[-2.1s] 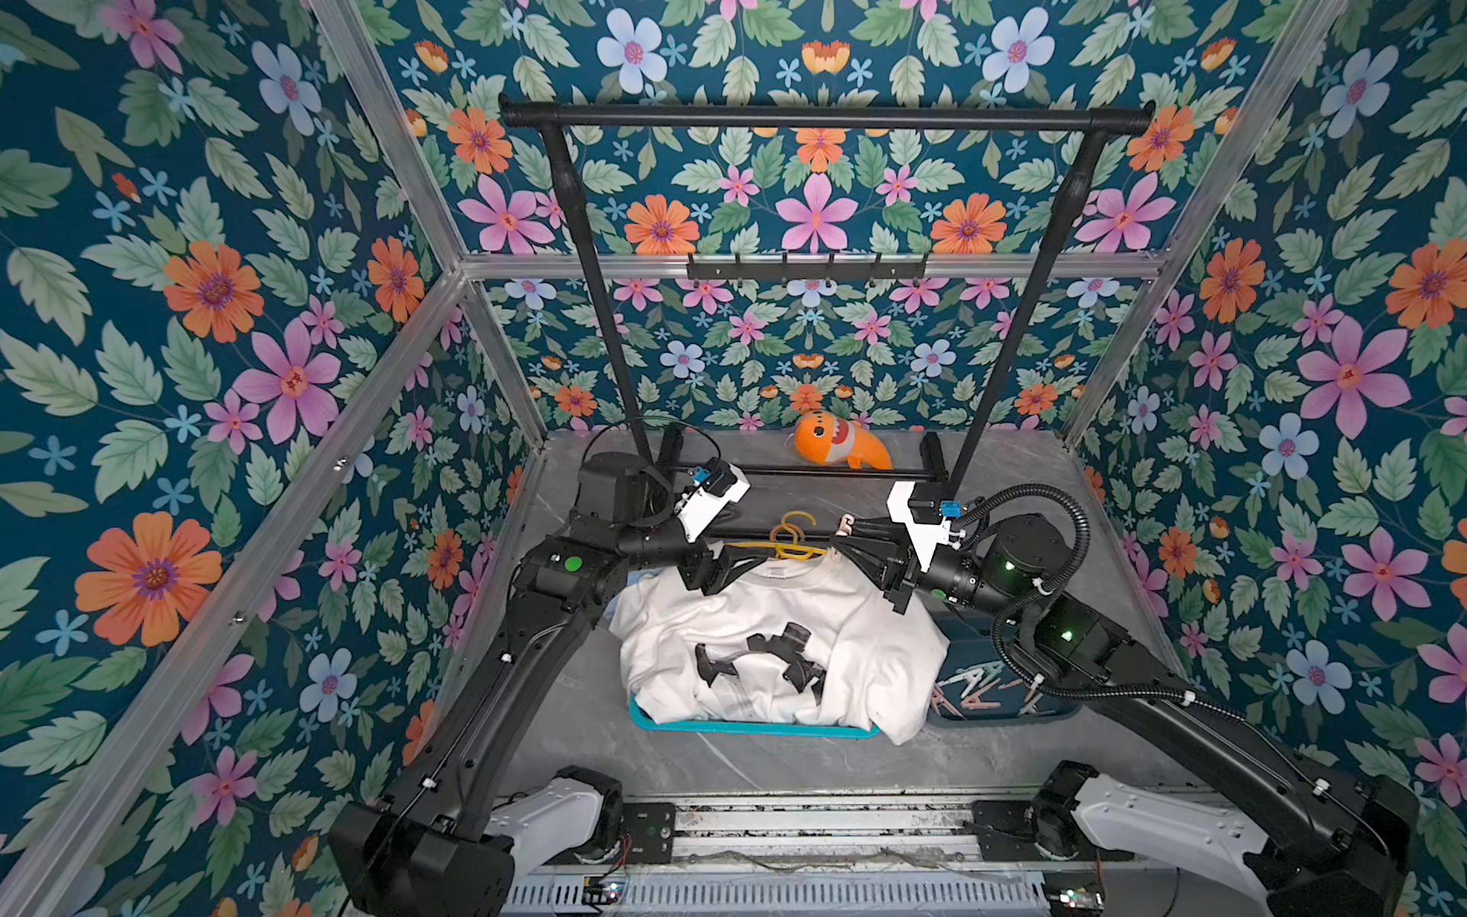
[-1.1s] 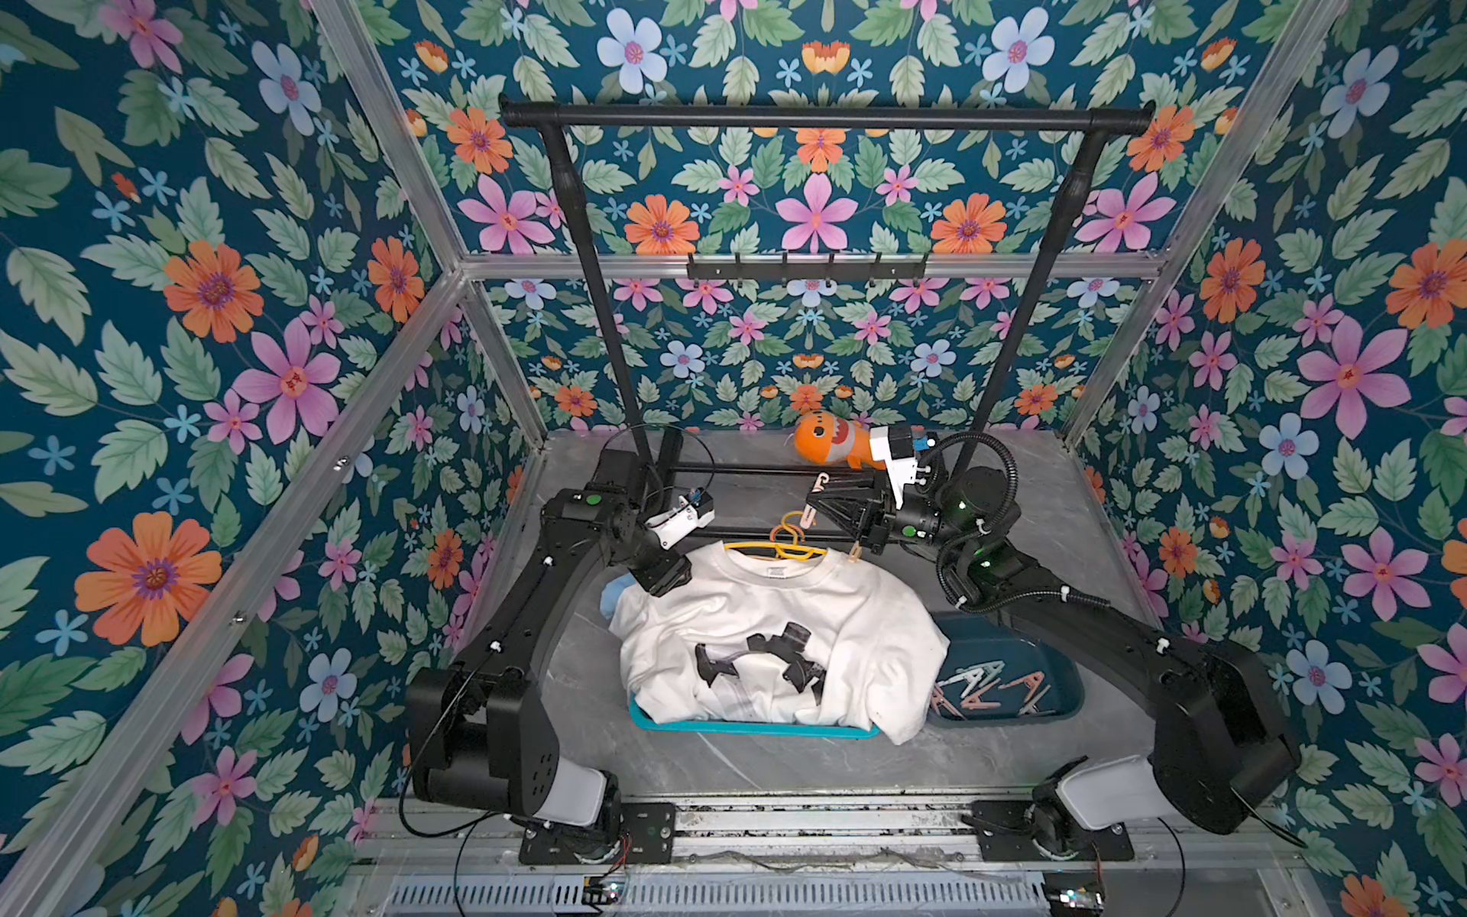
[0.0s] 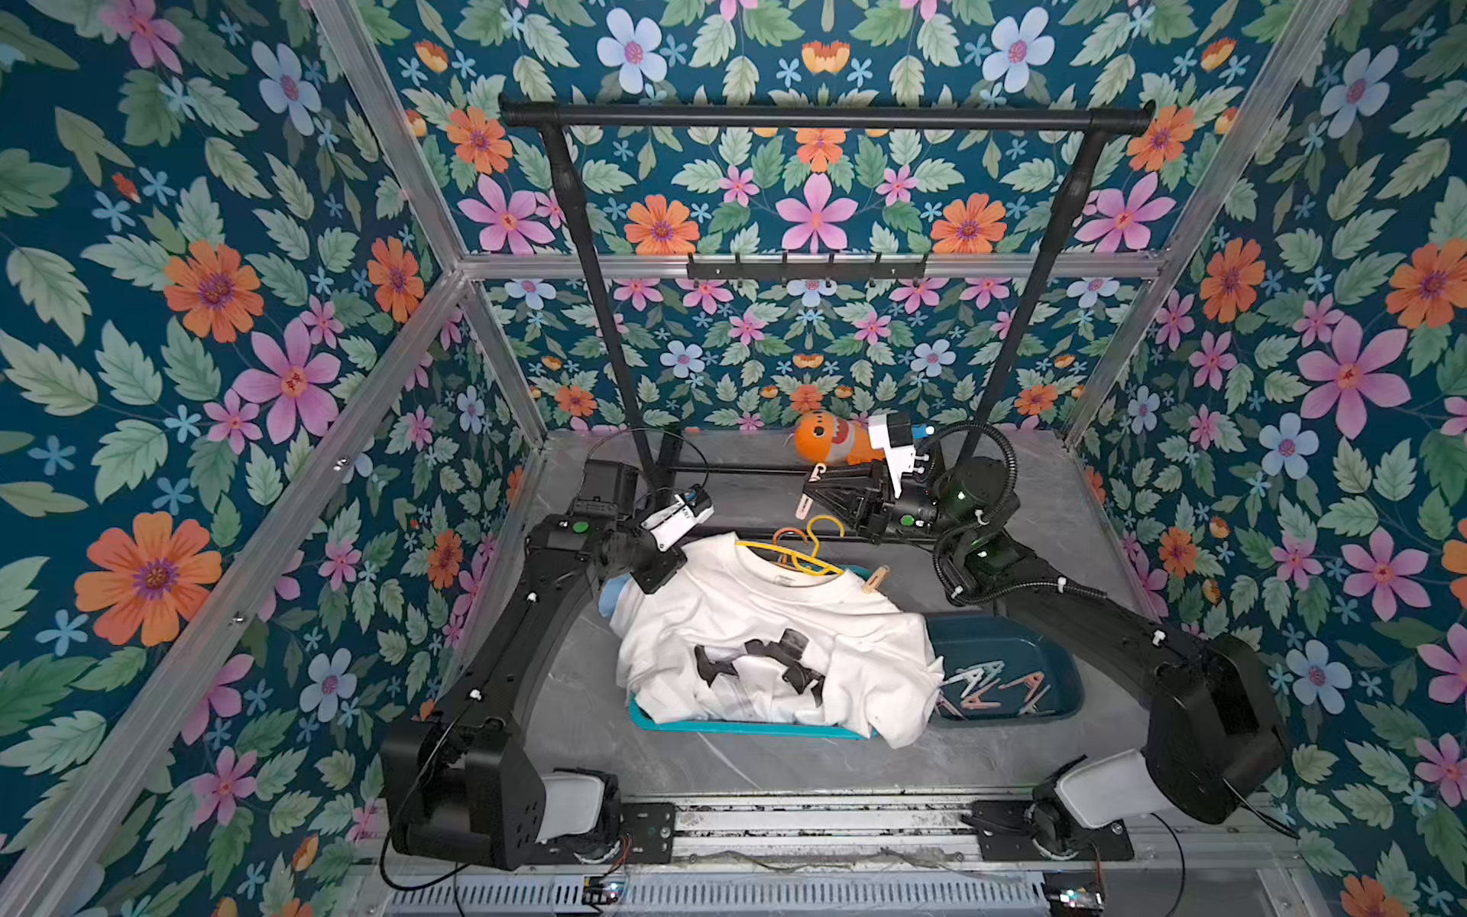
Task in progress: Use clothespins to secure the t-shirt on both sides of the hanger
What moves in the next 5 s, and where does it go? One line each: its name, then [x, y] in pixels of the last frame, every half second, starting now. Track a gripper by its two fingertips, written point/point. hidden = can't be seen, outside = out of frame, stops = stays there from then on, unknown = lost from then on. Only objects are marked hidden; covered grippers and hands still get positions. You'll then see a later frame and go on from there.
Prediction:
pink clothespin: [809, 491] [791, 472] [759, 477] [741, 483] [743, 487] [747, 490] [755, 489] [756, 502] stops
yellow hanger: [793, 557] [818, 554] [835, 558] [837, 557] [838, 560] [839, 561] [839, 559] [839, 567] [841, 573] [840, 562] [838, 556]
pale orange clothespin: [876, 578] [902, 586] [918, 601] [919, 598] [920, 602] [921, 605] [919, 604] [920, 612] [921, 624] [920, 602] [919, 595]
left gripper: [678, 571]/[667, 564] [698, 560]/[690, 552] [717, 563]/[709, 551] stops
right gripper: [809, 481]/[805, 491] [791, 462]/[786, 471] [757, 467]/[755, 476] [738, 474]/[736, 483] [740, 477]/[738, 486] [744, 478]/[742, 487] [750, 478]/[748, 487] [754, 493]/[749, 502] [754, 502]/[749, 511] [744, 505]/[741, 518] [740, 489]/[741, 503]

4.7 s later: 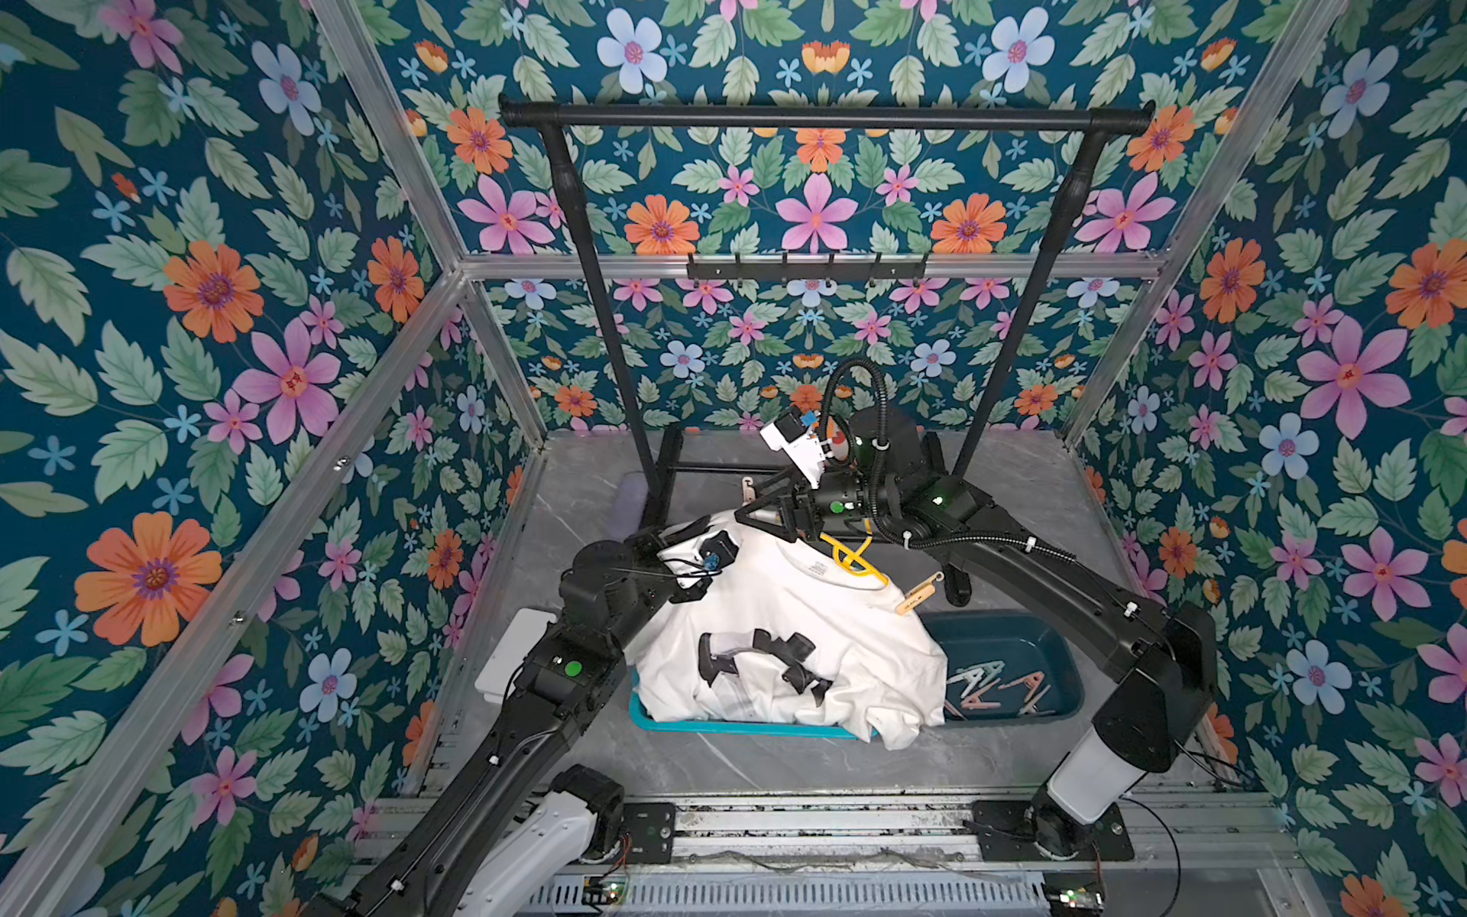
pink clothespin: [747, 500] [749, 509] [713, 447] [700, 442] [687, 437] [670, 430] [669, 405] [680, 386] [729, 361] [794, 340] [887, 342]
white t-shirt with black print: [782, 630] [782, 630] [793, 598] [792, 592] [792, 583] [797, 561] [801, 524] [817, 483] [852, 450] [904, 426] [1012, 428]
yellow hanger: [839, 557] [837, 555] [825, 479] [820, 463] [814, 443] [802, 412] [804, 365] [828, 308] [910, 258] [1012, 220] [1148, 221]
pale orange clothespin: [919, 594] [919, 596] hidden hidden [909, 459] [902, 417] [919, 337] [955, 253] [1057, 188] [1185, 138] [1357, 134]
turquoise laundry basket: [756, 653] [756, 653] [756, 653] [756, 653] [757, 653] [760, 651] [766, 642] [786, 614] stops
light blue t-shirt: hidden hidden hidden hidden [757, 635] [762, 635] [767, 628] [782, 606] stops
left gripper: [720, 562]/[711, 550] [720, 559]/[711, 548] [694, 514]/[685, 504] [687, 505]/[676, 497] [679, 496]/[666, 489] [669, 490]/[650, 483] [684, 485]/[610, 448] [688, 478]/[595, 425] [680, 487]/[595, 453] [677, 525]/[607, 503] [707, 644]/[666, 591]
right gripper: [740, 507]/[738, 520] [740, 477]/[743, 491] [828, 449]/[823, 484] [787, 430]/[783, 474] [752, 411]/[749, 461] [738, 393]/[734, 438] [734, 348]/[735, 397] [739, 295]/[758, 353] [798, 249]/[821, 311] [879, 212]/[900, 277] [998, 206]/[1013, 275]

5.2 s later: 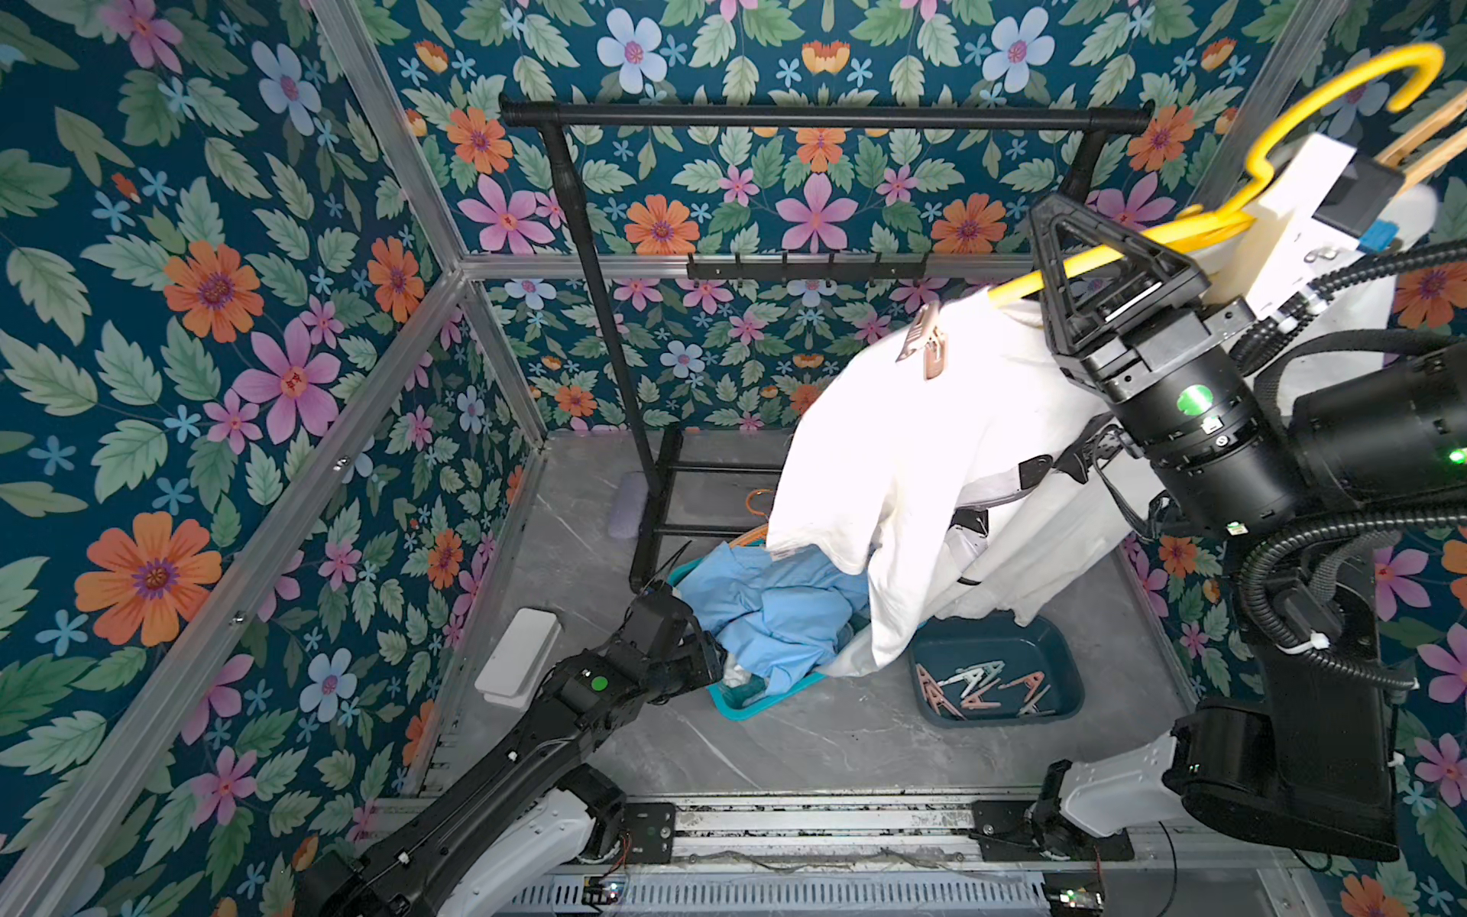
pink clothespin: [924, 339] [963, 332] [1034, 330] [1045, 348] [1044, 363] [982, 376] [890, 417] [871, 437] [857, 443] [844, 436] [832, 428]
white t-shirt with black print: [1054, 431] [1096, 431] [1137, 440] [1155, 471] [1162, 493] [1114, 481] [1025, 474] [990, 492] [966, 503] [957, 499] [946, 492]
yellow hanger: [1206, 222] [1265, 220] [1352, 234] [1371, 255] [1373, 271] [1272, 274] [1091, 310] [1055, 335] [1028, 347] [1011, 342] [993, 336]
pale orange clothespin: [1426, 144] hidden hidden hidden hidden hidden [1279, 217] [1219, 250] [1180, 270] [1156, 267] [1128, 268]
turquoise laundry basket: [791, 608] [791, 608] [784, 610] [783, 610] [778, 612] [759, 621] [743, 628] stops
light blue t-shirt: [786, 601] [786, 601] [789, 601] [789, 601] [784, 602] [764, 610] [747, 619] stops
left gripper: [722, 667]/[692, 619] [718, 674]/[697, 633] [701, 644]/[685, 612] [705, 633]/[689, 603] [704, 635]/[684, 606] [676, 667]/[642, 631] [650, 579]/[614, 549] [705, 471]/[656, 442] [772, 433]/[723, 389] [815, 454]/[775, 407] [846, 464]/[813, 428]
right gripper: [1045, 204]/[1059, 275] [1096, 197]/[1107, 273] [1190, 190]/[1196, 275] [1201, 216]/[1207, 297] [1196, 238]/[1202, 314] [1105, 255]/[1119, 321] [965, 308]/[986, 362] [941, 333]/[962, 382] [923, 342]/[943, 393] [907, 335]/[926, 384] [893, 335]/[912, 379]

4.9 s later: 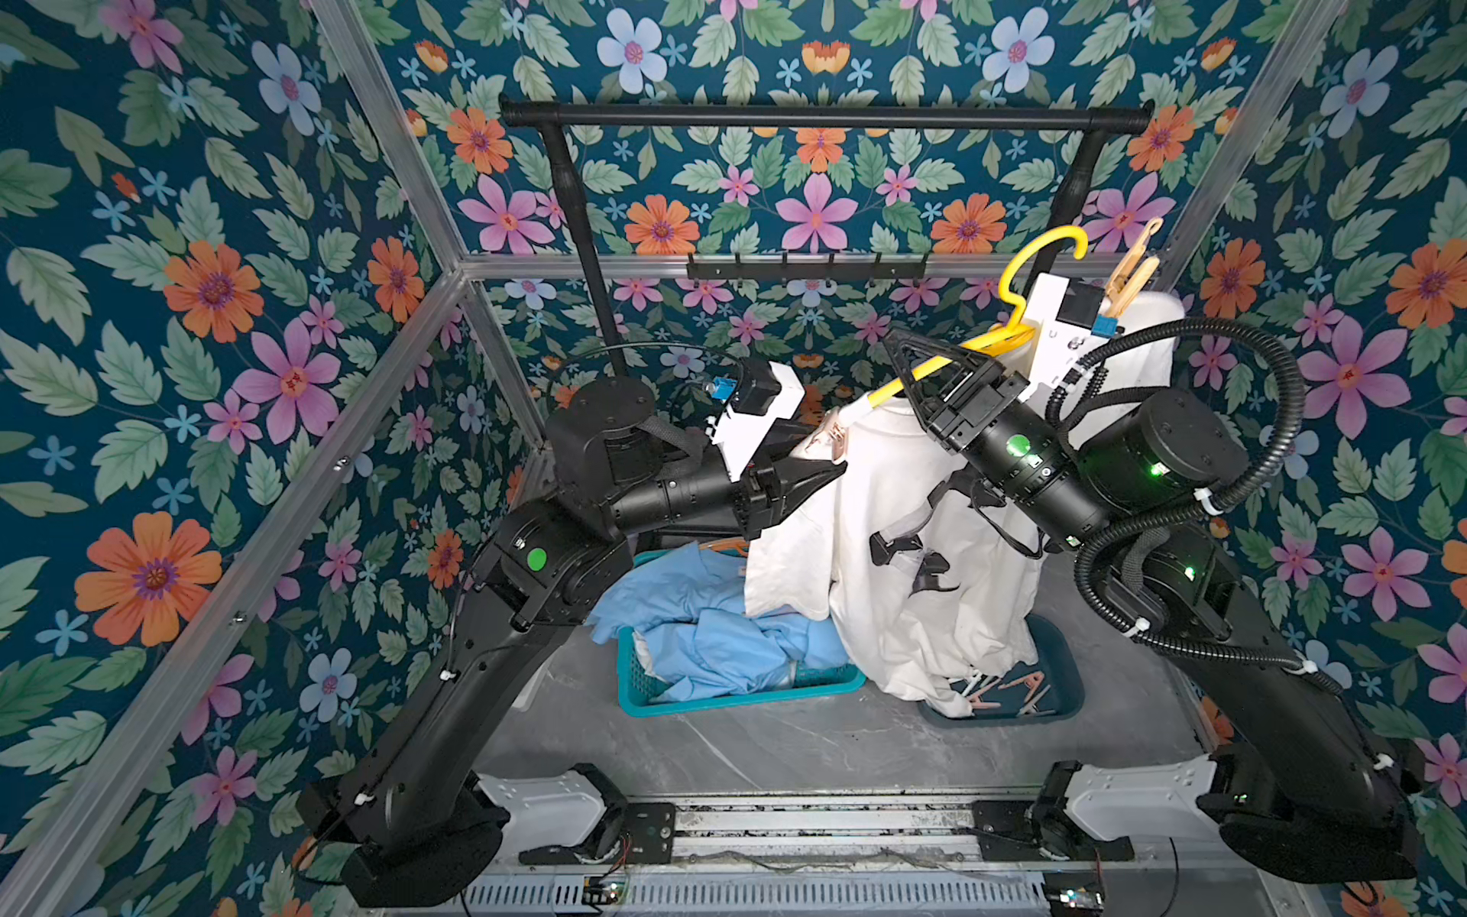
pink clothespin: [832, 429] [831, 423] [830, 418] [811, 345] [798, 271] [794, 291] [817, 335] [878, 336] [903, 321] [936, 311] [958, 298]
white t-shirt with black print: [947, 493] [943, 490] [940, 486] [926, 416] [910, 337] [894, 343] [908, 380] [906, 411] [908, 420] [917, 418] [924, 411]
yellow hanger: [995, 337] [982, 329] [969, 322] [931, 229] [894, 133] [878, 149] [904, 213] [932, 232] [933, 227] [954, 217] [961, 204]
pale orange clothespin: [1132, 268] [1101, 269] [1070, 270] [1029, 151] [979, 30] [952, 50] [981, 128] [980, 166] [959, 177] [975, 172] [976, 160]
left gripper: [846, 465]/[811, 426] [848, 458]/[825, 436] [850, 450]/[839, 446] [840, 381]/[833, 376] [832, 309]/[825, 303] [830, 332]/[823, 323] [846, 375]/[839, 367] [888, 373]/[879, 366] [911, 362]/[900, 355] [940, 351]/[928, 345] [958, 338]/[946, 334]
right gripper: [889, 335]/[910, 381] [916, 334]/[926, 368] [943, 333]/[942, 355] [994, 388]/[971, 402] [1031, 440]/[983, 449] [1023, 442]/[985, 439] [1010, 444]/[974, 442] [1018, 451]/[982, 444] [1028, 455]/[991, 448] [1032, 463]/[995, 453] [1035, 478]/[996, 467]

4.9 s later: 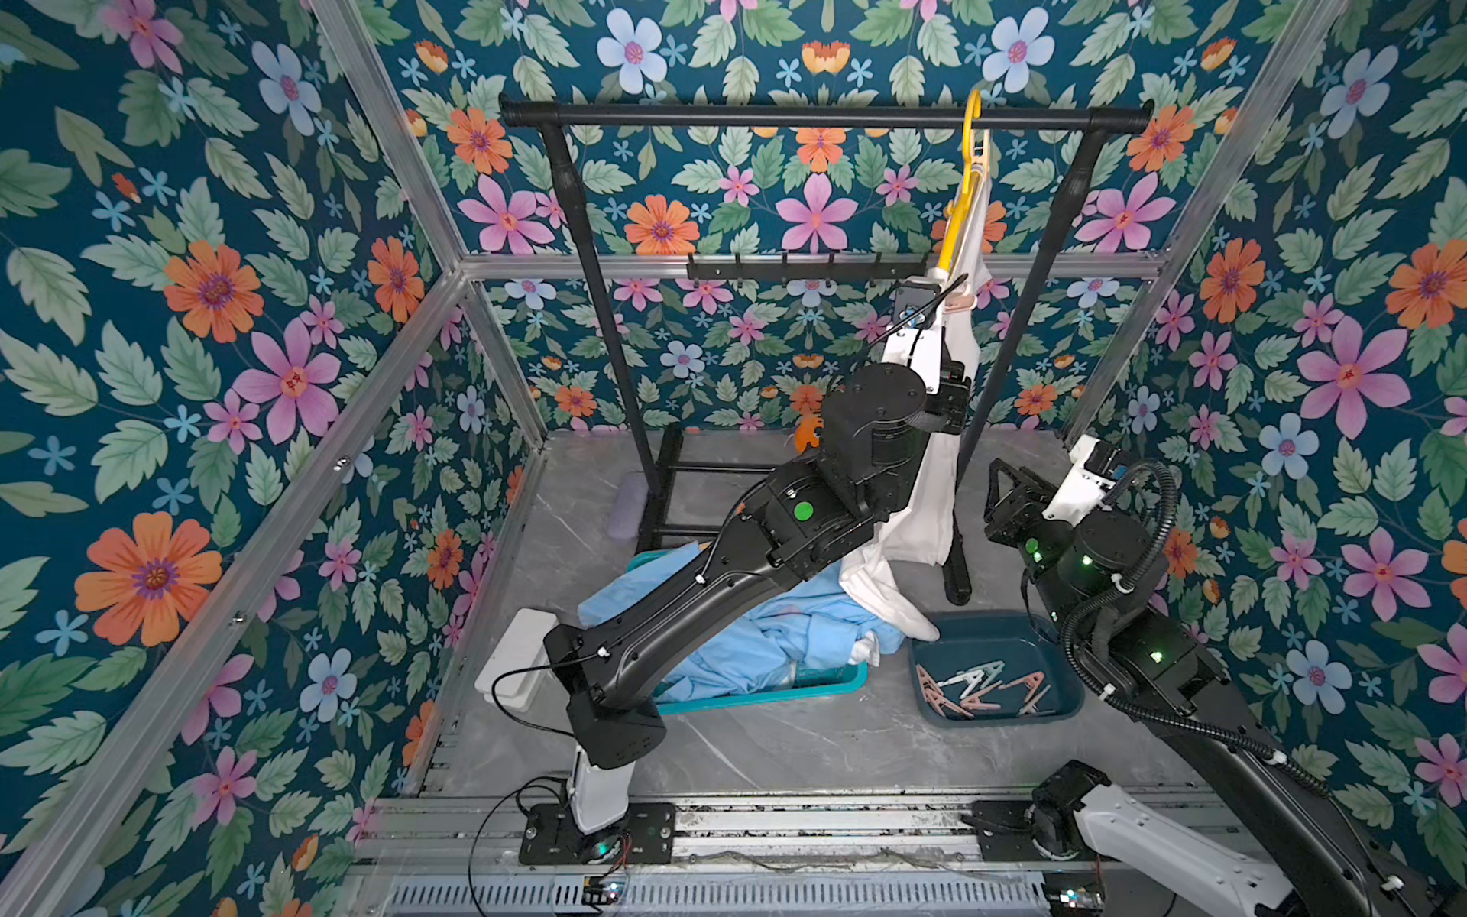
pink clothespin: [958, 298] hidden hidden hidden [967, 305] [982, 301] stops
pale orange clothespin: [979, 160] [969, 159] [959, 157] [949, 156] [967, 160] [960, 160] stops
left gripper: [958, 339]/[947, 335] [957, 336]/[945, 332] [955, 333]/[944, 329] [954, 330]/[942, 326] [961, 338]/[950, 333] [983, 344]/[959, 336] [975, 372]/[925, 346] [902, 426]/[819, 382] [769, 478]/[675, 453] [729, 517]/[651, 504] [722, 543]/[656, 532]
right gripper: [1034, 475]/[995, 463] [1038, 489]/[998, 477] [1041, 504]/[1001, 491] [1045, 518]/[1004, 504] [1041, 519]/[999, 506] [1038, 520]/[997, 507] [1046, 521]/[1004, 511] [1061, 526]/[1017, 520] [1059, 557]/[1011, 547] [1011, 608]/[970, 598] [1011, 683]/[979, 660]

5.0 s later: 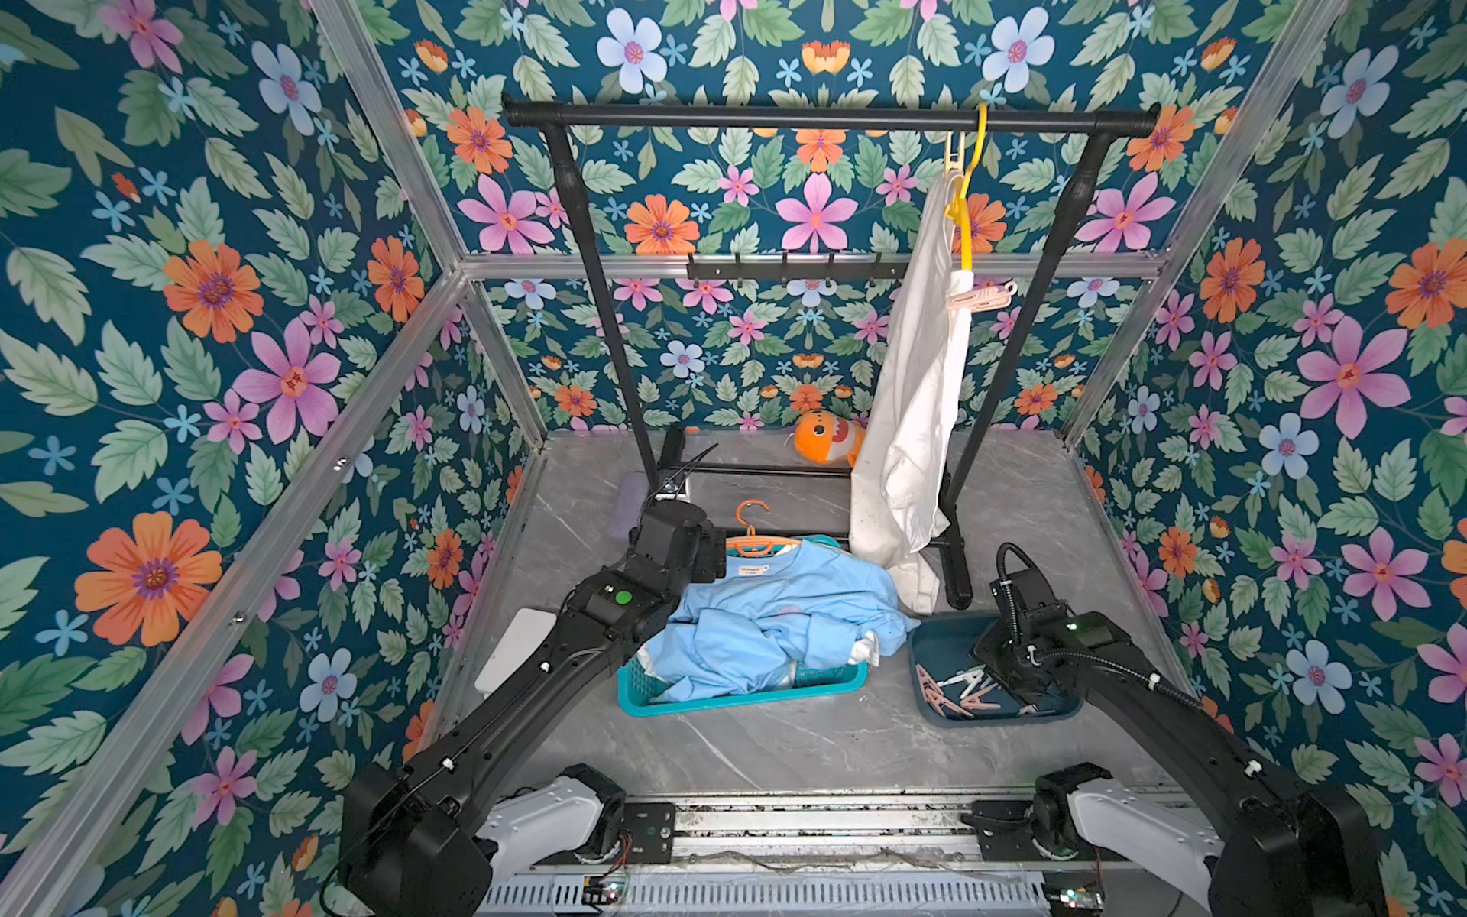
left gripper: [722, 543]/[656, 532] [722, 546]/[656, 534] [722, 541]/[656, 530] [720, 543]/[654, 531] [718, 541]/[651, 529] [720, 541]/[652, 530] [723, 549]/[659, 537] [720, 557]/[664, 544] [717, 566]/[669, 552] [712, 574]/[677, 561] [709, 579]/[682, 567]
right gripper: [1011, 683]/[979, 660] [1015, 697]/[983, 679] [1015, 699]/[986, 681] [1012, 693]/[988, 681] [1006, 683]/[985, 672] [993, 654]/[977, 644] [980, 628]/[966, 619] [978, 645]/[964, 635] [977, 659]/[963, 650] stops

